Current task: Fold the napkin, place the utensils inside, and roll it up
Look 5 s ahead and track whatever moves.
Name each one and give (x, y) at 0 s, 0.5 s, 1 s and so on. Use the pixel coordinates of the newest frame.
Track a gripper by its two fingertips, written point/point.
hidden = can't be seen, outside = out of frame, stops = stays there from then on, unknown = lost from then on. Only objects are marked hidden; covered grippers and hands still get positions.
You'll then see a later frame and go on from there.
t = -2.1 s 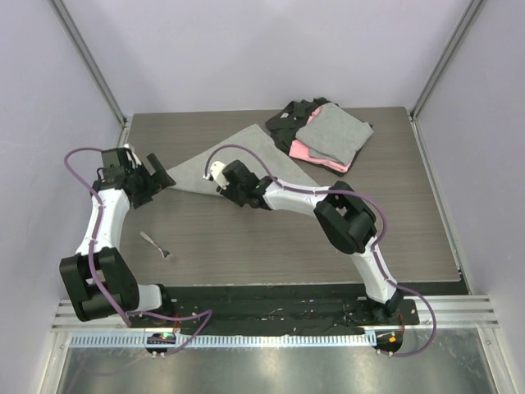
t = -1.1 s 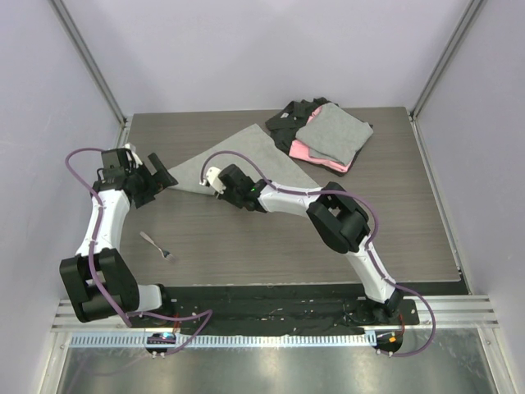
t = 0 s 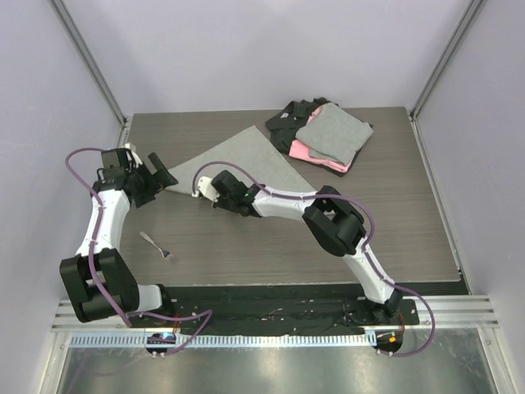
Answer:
grey cloth napkin: (246, 172) (235, 190) stops
metal fork: (156, 245) (156, 245) (156, 245) (156, 245) (156, 245) (158, 244) (165, 239) (190, 216) (230, 196) (236, 200) (235, 206)
robot's left gripper: (155, 196)/(177, 181) (154, 195)/(176, 179) (151, 194)/(173, 179) (143, 225)/(164, 208) (151, 246)/(163, 231) (155, 242)/(158, 235) (162, 238)/(162, 238) (188, 203)/(188, 203) (225, 190)/(225, 190) (231, 198)/(231, 198) (229, 205)/(229, 204)
robot's right gripper: (231, 201)/(231, 201) (219, 219)/(219, 219) (217, 218)/(226, 203) (273, 173)/(290, 167) (272, 177)/(288, 172) (271, 177)/(286, 171) (271, 177)/(286, 172) (272, 175)/(289, 170) (277, 173)/(294, 168) stops

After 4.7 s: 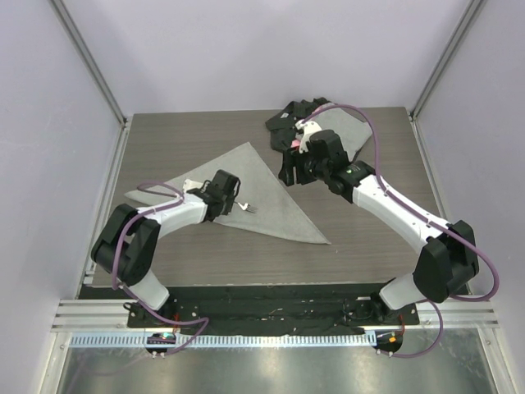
metal fork: (236, 203) (235, 208) (233, 211) stops
robot's left gripper: (231, 200)/(231, 199) (228, 205)/(228, 205) (226, 209)/(227, 208) (224, 214)/(230, 195) (214, 191)/(229, 167) (174, 185)/(201, 175) (165, 186)/(195, 182) (164, 187)/(194, 183) (163, 187)/(192, 183) (160, 187)/(190, 183) (159, 188)/(188, 184)
robot's right gripper: (280, 175)/(297, 170) (280, 176)/(297, 170) (280, 177)/(298, 172) (282, 177)/(300, 172) (304, 186)/(324, 187) (322, 237)/(336, 242) (324, 245)/(338, 252) (322, 239)/(335, 247) (324, 240)/(336, 247) (326, 241)/(332, 244) (329, 242)/(329, 242)

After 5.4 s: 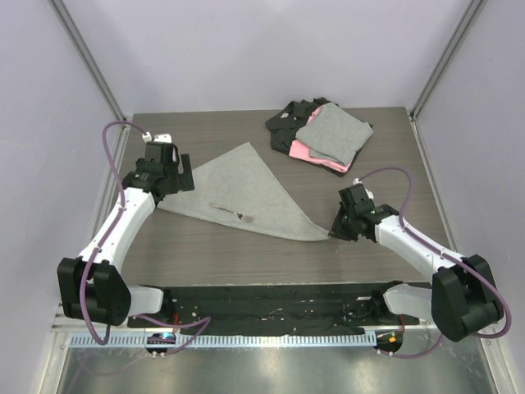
grey cloth napkin: (233, 192) (229, 192) (225, 191) (221, 190) stops
robot's left gripper: (158, 188)/(187, 183) (158, 188)/(187, 183) (159, 190)/(189, 185) (159, 190)/(188, 185) (158, 191)/(187, 185) (158, 191)/(187, 184) (158, 192)/(186, 185) (154, 196)/(181, 186) (138, 215)/(153, 197) (128, 218)/(136, 201) (126, 208)/(132, 195)
robot's right gripper: (331, 234)/(331, 234) (311, 222)/(311, 222) (273, 212)/(273, 212) (238, 201)/(238, 201) (223, 197)/(223, 197) (214, 200)/(214, 200) (209, 204)/(209, 204) (200, 204)/(211, 203) (225, 180)/(236, 180) (284, 154)/(295, 156) (283, 158)/(293, 160)

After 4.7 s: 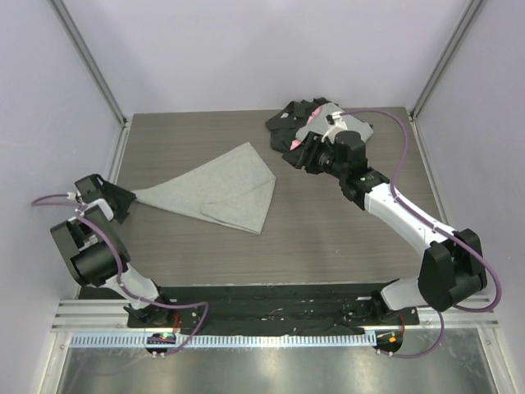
grey cloth napkin: (217, 190) (217, 190) (217, 190) (218, 190) (221, 189) (228, 189) (232, 189) stops
robot's left gripper: (127, 212)/(134, 197) (126, 206)/(131, 194) (128, 200)/(131, 193) (131, 197)/(132, 196) (149, 185)/(149, 185) (185, 167)/(186, 167) (220, 173)/(220, 173) (247, 193)/(248, 193) (258, 206)/(258, 206) (256, 218)/(256, 218) (247, 215)/(263, 218)
robot's right gripper: (284, 156)/(294, 158) (282, 159)/(293, 161) (282, 161)/(293, 163) (283, 163)/(293, 165) (285, 169)/(296, 171) (287, 173)/(298, 175) (279, 181)/(290, 182) stops

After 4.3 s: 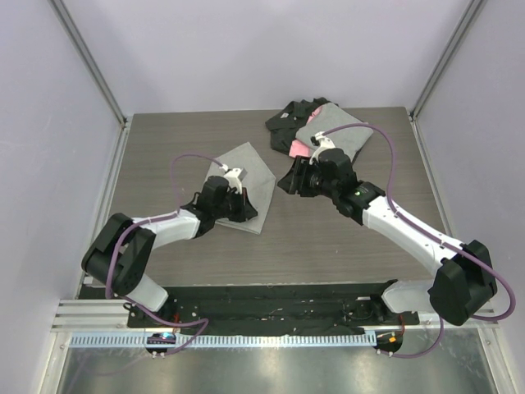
robot's left gripper: (257, 213)/(257, 213) (251, 220)/(258, 221) (235, 199)/(256, 202) (181, 205)/(203, 192) (181, 207)/(201, 192) (180, 208)/(201, 193) (186, 226)/(205, 211) (196, 227)/(210, 214) (197, 226)/(208, 216) (201, 220)/(208, 214) (206, 220)/(208, 219)
robot's right gripper: (279, 183)/(291, 184) (278, 184)/(290, 185) (279, 193)/(291, 194) (262, 217)/(274, 220) (259, 223)/(269, 226) (259, 226)/(261, 227) (265, 226)/(266, 226) (271, 227)/(272, 227) stops

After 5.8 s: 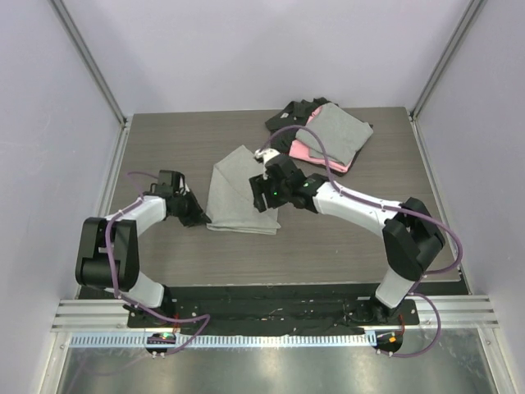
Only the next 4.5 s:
robot's left gripper: (210, 221)/(210, 221) (216, 227)/(216, 227) (216, 227)/(216, 227) (215, 226)/(215, 226) (213, 225)/(213, 225) (212, 225)/(212, 225) (211, 224)/(211, 224) (210, 224)/(211, 223) (190, 221)/(207, 204) (175, 230)/(194, 213)
robot's right gripper: (255, 205)/(271, 197) (224, 227)/(237, 211) (217, 241)/(228, 223) (213, 242)/(225, 222) (214, 239)/(226, 220) (224, 229)/(235, 215) (239, 227)/(250, 214) (244, 225)/(246, 221) (239, 220)/(239, 220) (240, 234)/(240, 234)

